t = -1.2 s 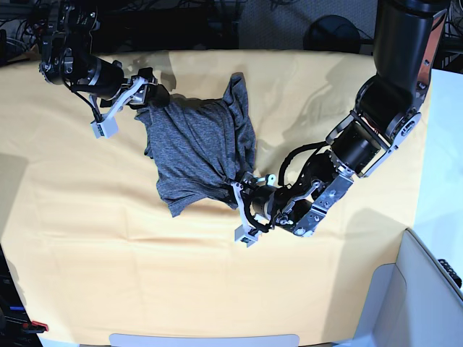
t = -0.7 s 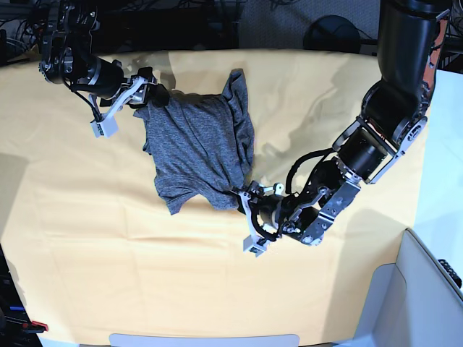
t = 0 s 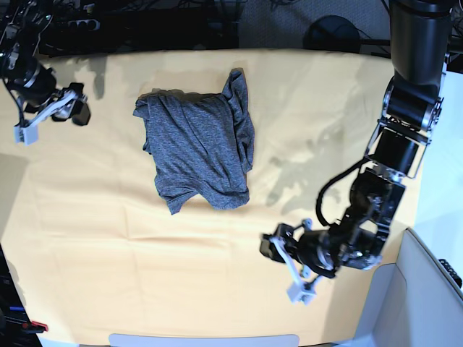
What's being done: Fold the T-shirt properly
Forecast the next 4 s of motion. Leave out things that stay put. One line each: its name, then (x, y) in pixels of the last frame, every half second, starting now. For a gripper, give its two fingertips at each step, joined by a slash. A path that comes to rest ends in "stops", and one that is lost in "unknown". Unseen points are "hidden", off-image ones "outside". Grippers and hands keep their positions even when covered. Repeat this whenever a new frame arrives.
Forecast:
robot's left gripper: (279, 252)/(265, 249) (261, 180)/(260, 180) (215, 151)/(214, 151) (218, 131)/(217, 131) (210, 114)/(209, 114) (236, 108)/(235, 108) (236, 135)/(235, 135) (332, 98)/(331, 98) (338, 6)/(338, 7)
robot's right gripper: (88, 123)/(69, 121) (174, 180)/(169, 180) (195, 169)/(191, 168) (189, 127)/(185, 126) (167, 123)/(163, 123) (151, 122)/(147, 122) (132, 140)/(127, 139) (82, 97)/(77, 96) (83, 22)/(77, 21)

